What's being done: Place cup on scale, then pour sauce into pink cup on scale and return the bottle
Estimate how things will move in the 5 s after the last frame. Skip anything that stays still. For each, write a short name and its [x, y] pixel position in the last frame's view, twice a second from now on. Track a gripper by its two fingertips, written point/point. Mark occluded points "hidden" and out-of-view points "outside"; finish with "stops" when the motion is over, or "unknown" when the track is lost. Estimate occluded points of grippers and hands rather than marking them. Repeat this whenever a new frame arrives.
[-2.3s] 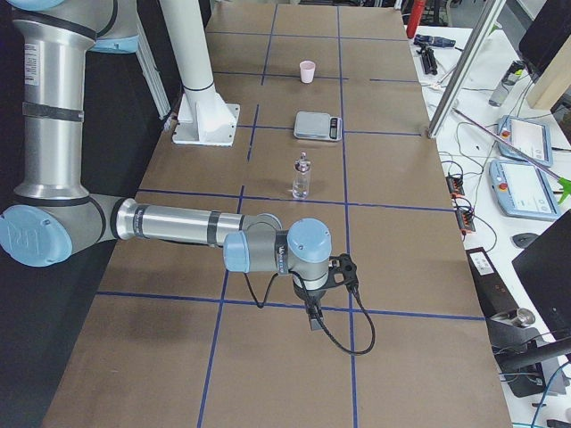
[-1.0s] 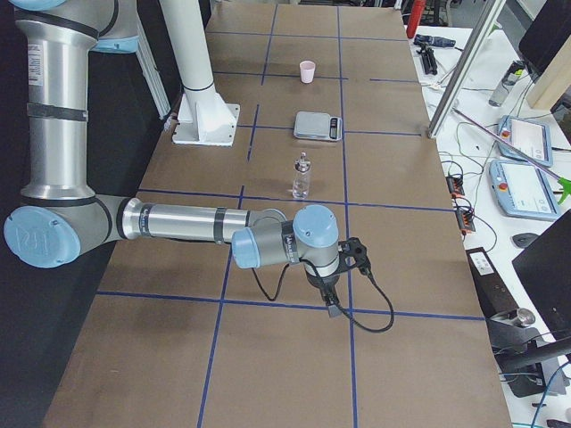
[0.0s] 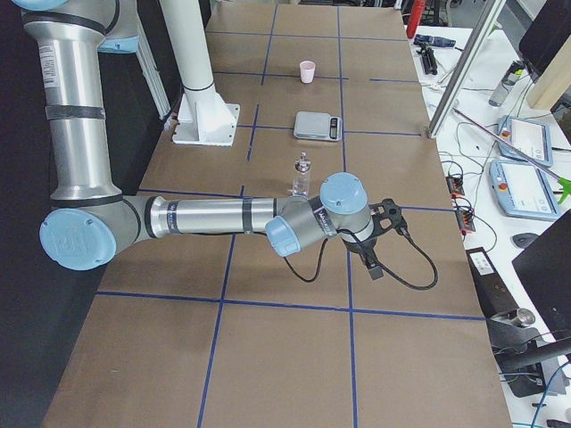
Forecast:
pink cup: [307, 72] [307, 72] [307, 72] [307, 72] [307, 72] [307, 72] [308, 73] [310, 74] [312, 85] [315, 96] [317, 106]
left gripper: outside outside [322, 27]/[323, 23] [319, 34]/[320, 30] [314, 48]/[314, 44] [308, 62]/[308, 58] [309, 66]/[309, 62] [311, 67]/[311, 64] [313, 78]/[313, 74] [315, 88]/[315, 84] [317, 97]/[317, 94]

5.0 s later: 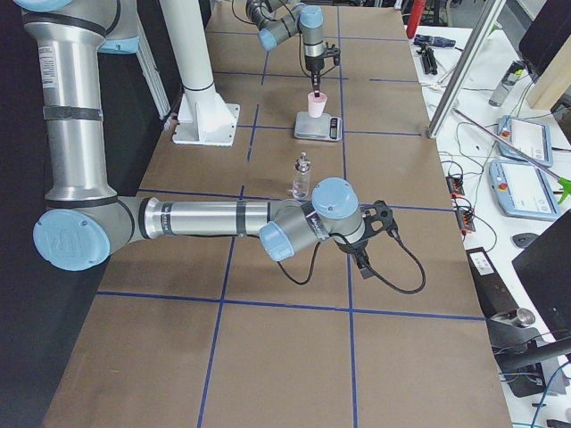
right gripper: [368, 277]/[366, 271] [368, 277]/[366, 271] [368, 277]/[366, 271] [365, 265]/[363, 259] [360, 242]/[357, 235] [353, 218]/[351, 211] [328, 190]/[329, 181] [303, 162]/[308, 151] [285, 148]/[290, 133] [282, 166]/[283, 148] [280, 183]/[276, 161]
left gripper: [317, 97]/[317, 94] [317, 100]/[317, 96] [318, 103]/[318, 99] [321, 91]/[321, 86] [326, 64]/[326, 60] [330, 39]/[330, 35] outside outside outside outside outside

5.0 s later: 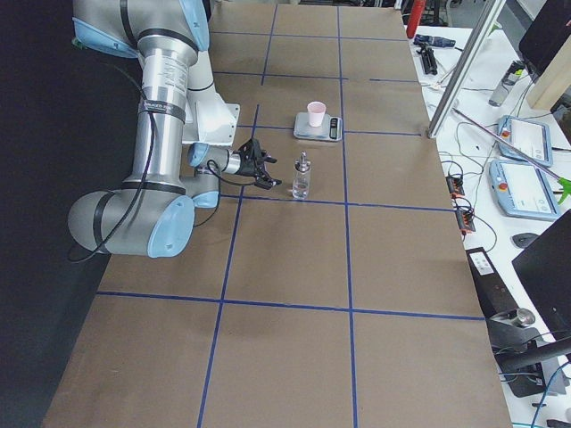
right gripper: [280, 183]/[276, 160] [281, 185]/[275, 163] [282, 186]/[275, 166] [286, 187]/[279, 166] [291, 187]/[283, 167] [296, 188]/[289, 168] [301, 189]/[295, 169] [306, 187]/[300, 169] [310, 185]/[305, 169] [313, 182]/[308, 167] [316, 178]/[312, 165]

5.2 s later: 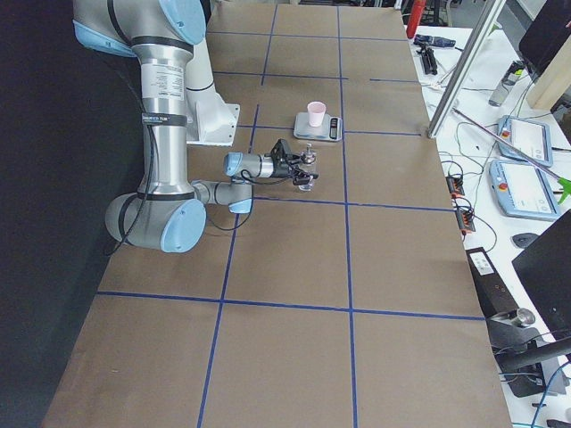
clear glass sauce bottle: [307, 169] [314, 158] [321, 146] [328, 135] [331, 126] [328, 120] [327, 115] [326, 110] [324, 113] [322, 118] [319, 118]
right gripper: [318, 177]/[313, 164] [324, 165]/[320, 154] [331, 154]/[327, 143] [338, 142]/[334, 133] [340, 133]/[335, 125] [337, 127]/[333, 119] [336, 122]/[332, 114] [336, 118]/[332, 110] [335, 119]/[330, 111] [333, 121]/[328, 113] [329, 119]/[324, 111]

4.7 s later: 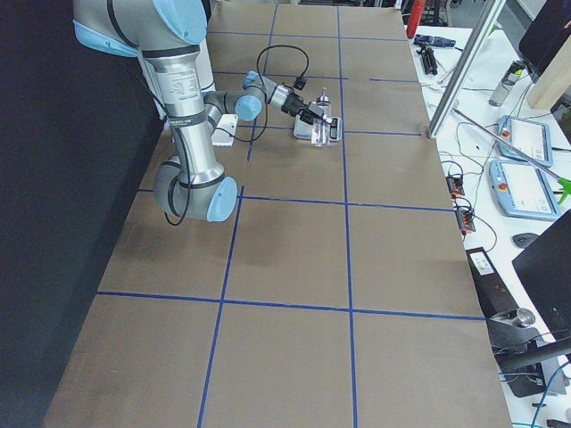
right gripper: [332, 122]/[327, 113] [328, 116]/[323, 109] [329, 115]/[323, 108] [330, 114]/[325, 107] [331, 115]/[326, 108] [333, 115]/[326, 109] [336, 108]/[325, 120] [336, 106]/[324, 125] stops

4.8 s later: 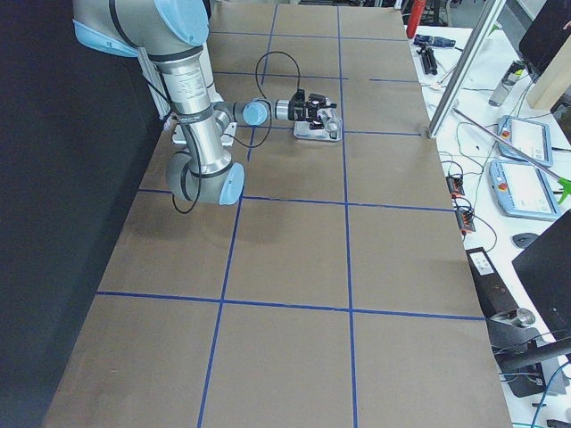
clear glass sauce bottle: [327, 117] [327, 117] [327, 118] [324, 117] [320, 116] [315, 113] [310, 111] [310, 127] [311, 143] [312, 157] [313, 166]
right gripper: [336, 105]/[324, 127] [336, 105]/[324, 126] [336, 104]/[324, 125] [333, 107]/[323, 117] [330, 110]/[322, 108] [323, 111]/[318, 106] [316, 112]/[313, 105] [318, 131]/[314, 121] [319, 150]/[316, 137] [320, 165]/[317, 151] [321, 175]/[318, 160]

